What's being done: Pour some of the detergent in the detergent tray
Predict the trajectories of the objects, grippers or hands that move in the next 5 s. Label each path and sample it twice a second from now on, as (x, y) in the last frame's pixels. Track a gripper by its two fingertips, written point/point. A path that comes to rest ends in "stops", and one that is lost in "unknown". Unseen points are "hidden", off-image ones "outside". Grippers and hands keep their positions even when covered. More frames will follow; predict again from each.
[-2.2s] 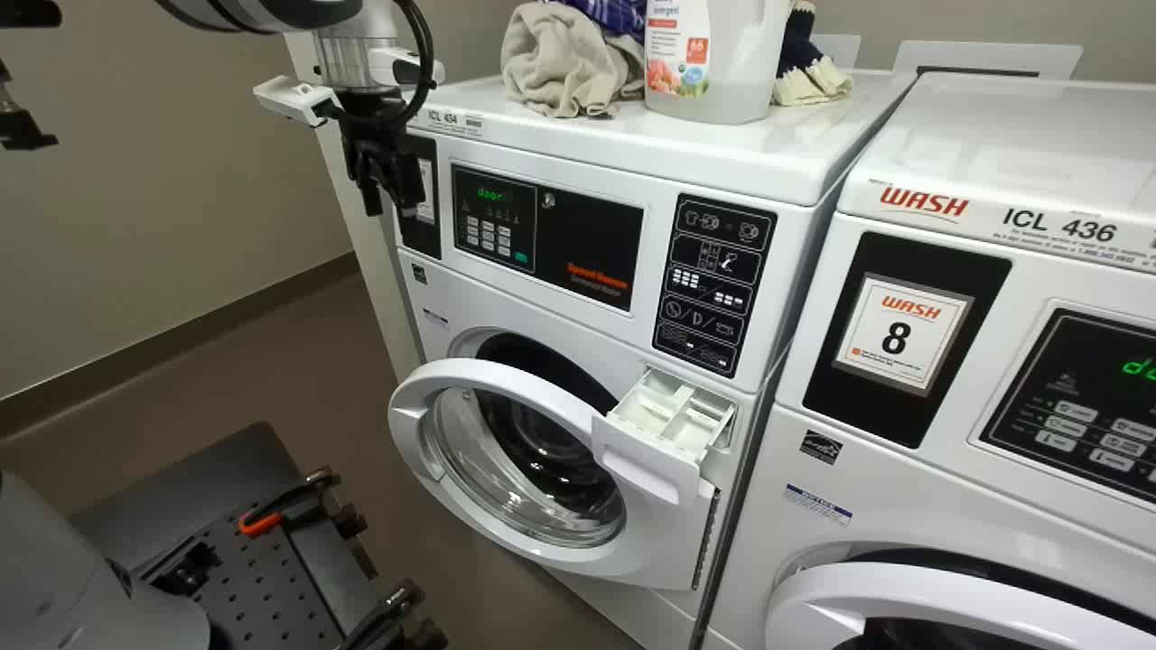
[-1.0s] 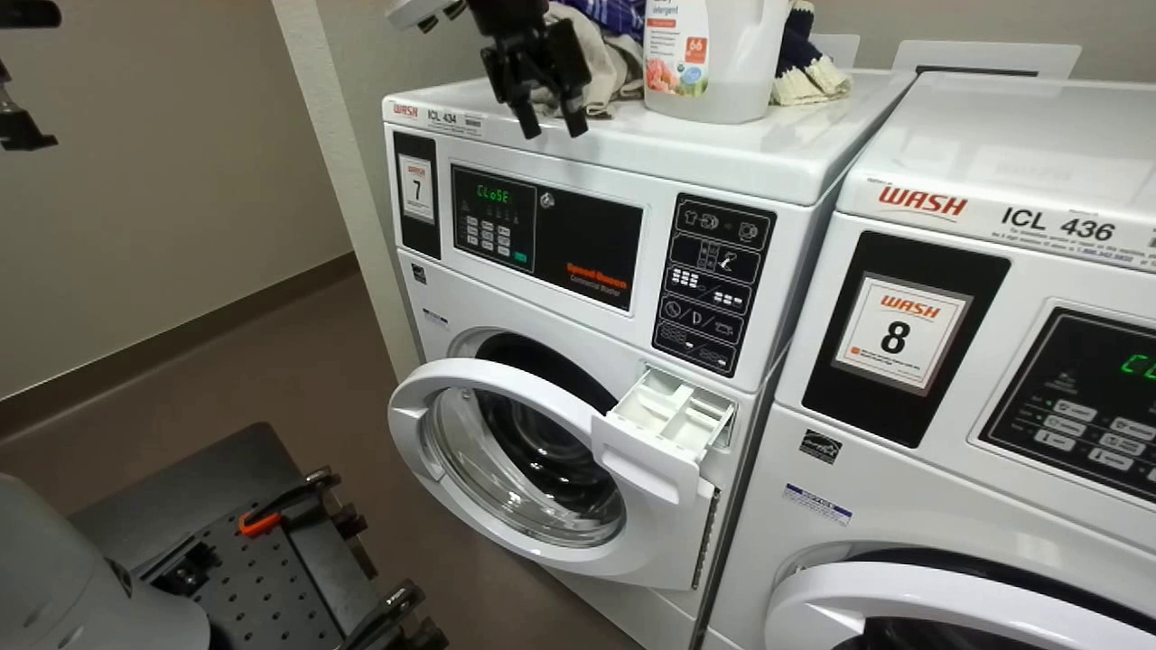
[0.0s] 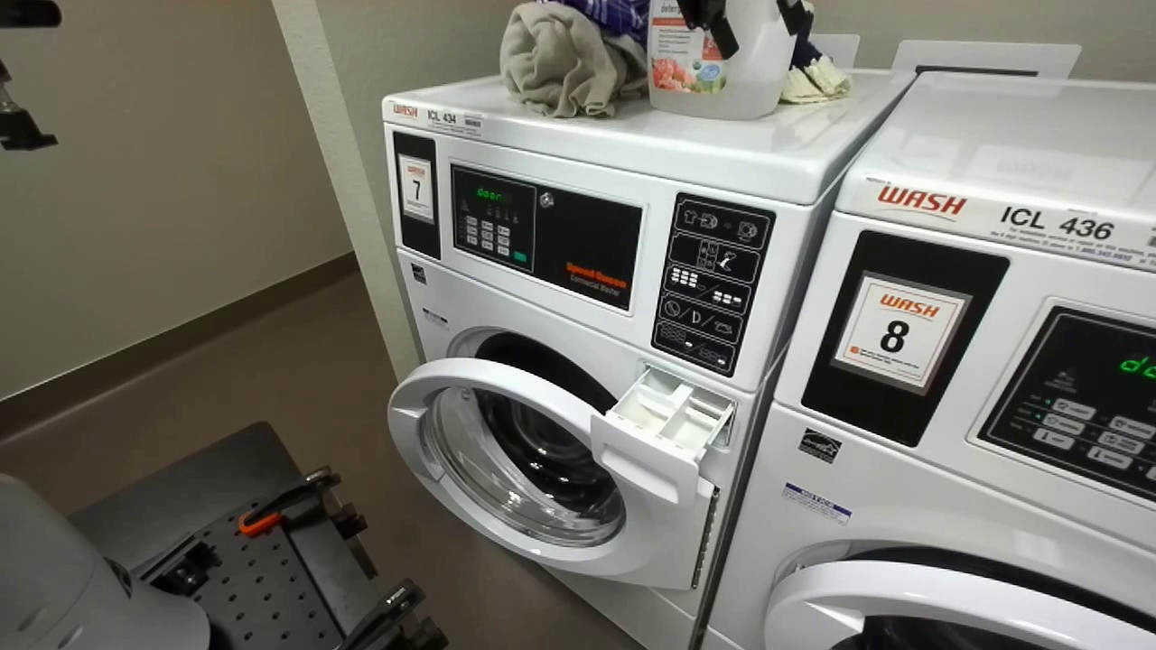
translucent white detergent jug: (721, 29) (731, 24) (733, 26) (732, 27) (721, 26) (702, 25) (686, 23) (686, 22) (677, 20) stops
black robot gripper: (728, 52)/(797, 31) (782, 18)/(846, 2) (789, 19)/(854, 0) (787, 20)/(849, 0) (772, 19)/(831, 4) (748, 18)/(805, 13) (729, 18)/(790, 21) (736, 20)/(811, 18) (726, 15)/(791, 14) stops

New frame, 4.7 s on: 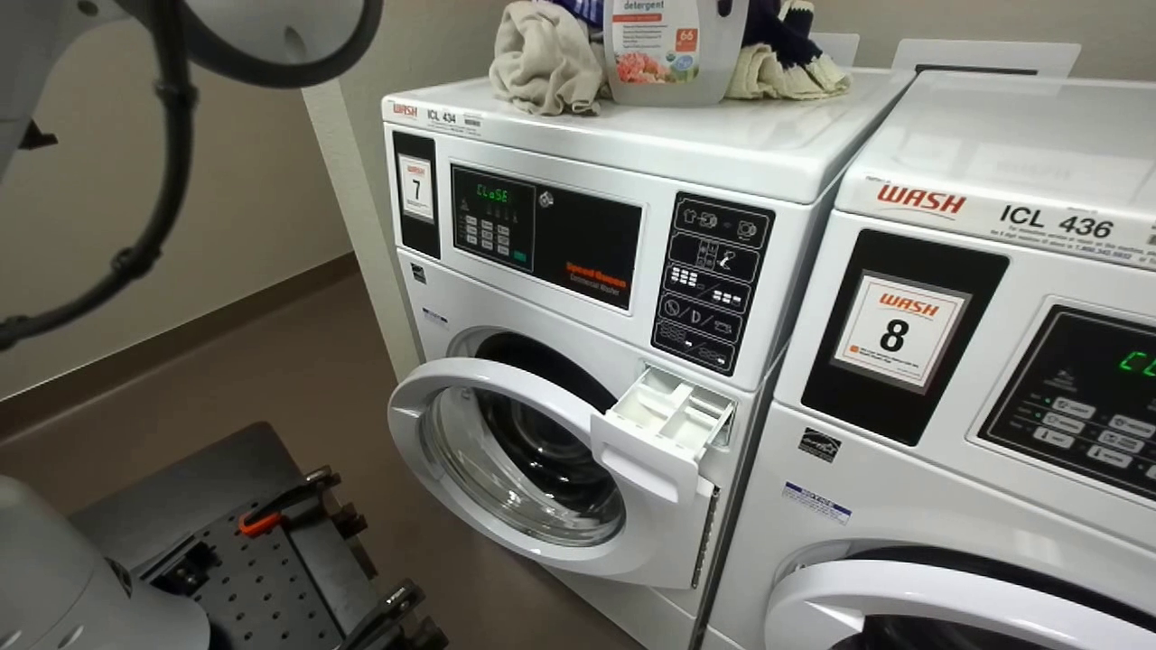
translucent white detergent jug: (676, 20) (677, 18) (679, 13) (679, 4) (670, 0) (658, 0) (641, 0) (623, 0) (600, 0) (554, 0) (494, 0)

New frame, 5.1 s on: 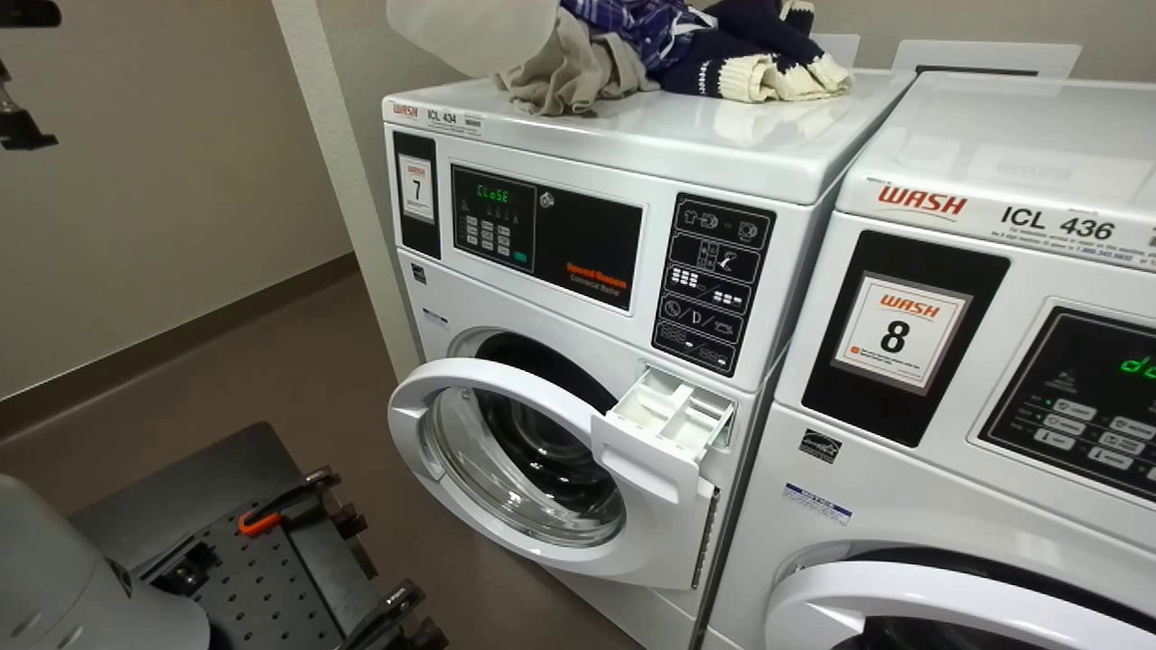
translucent white detergent jug: (486, 0) (464, 0) (466, 0) (468, 0) (479, 13) (518, 44) (585, 99) (647, 153) (704, 208) (828, 304) (921, 376)
black robot gripper: outside outside outside outside outside outside outside (748, 11)/(828, 7) (806, 45)/(901, 29) (911, 98)/(1045, 48) (999, 88)/(1138, 45)

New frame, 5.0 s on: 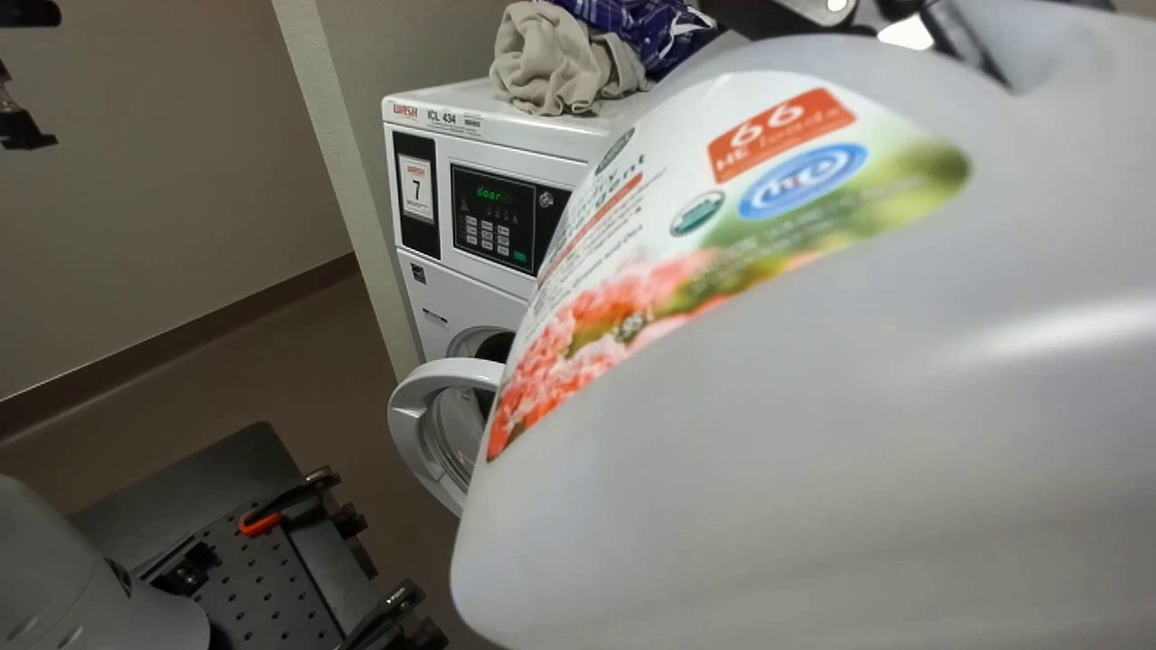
translucent white detergent jug: (921, 376) (1006, 362) (1027, 298) (1037, 213) (1043, 136) (1047, 89) (1044, 87) (1029, 150) (1002, 236) (969, 333) (903, 196)
black robot gripper: (999, 88)/(1138, 45) (1095, 90)/(1154, 54) (1102, 82)/(1154, 51) (1080, 15)/(1154, 9) outside outside outside (1057, 0)/(1138, 0) (1031, 57)/(1095, 44) (984, 164)/(1013, 126) outside

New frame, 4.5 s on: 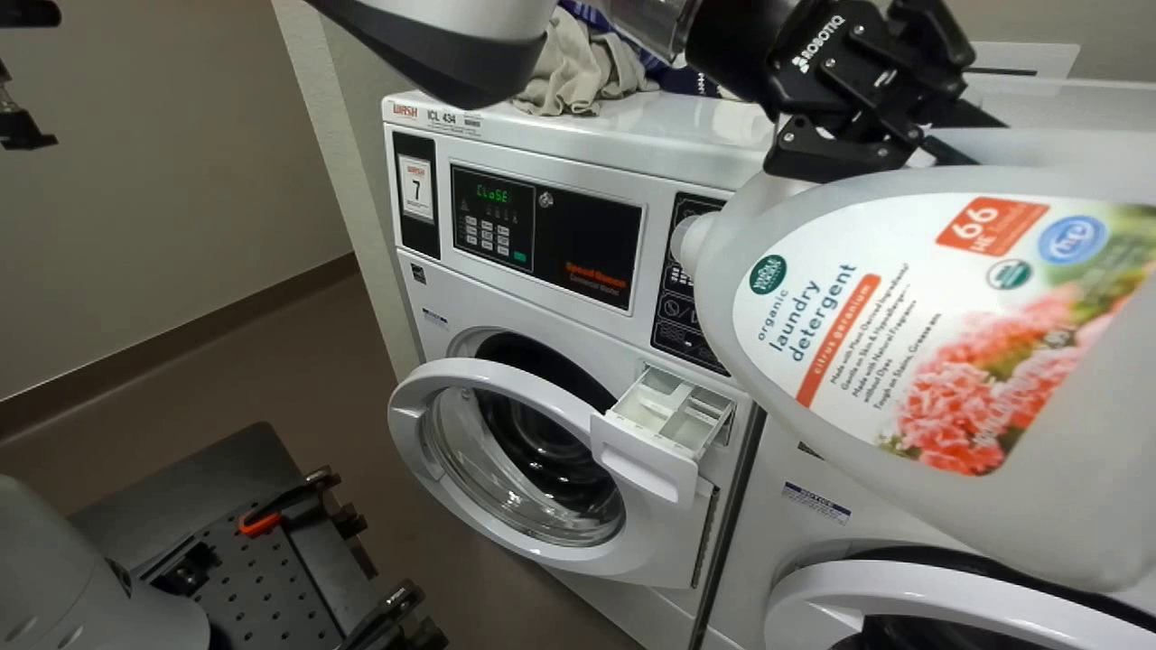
translucent white detergent jug: (966, 339) (899, 186) (831, 32) (728, 0) (716, 0) (748, 0) (767, 2) (749, 14) (735, 29) (734, 35) (734, 41)

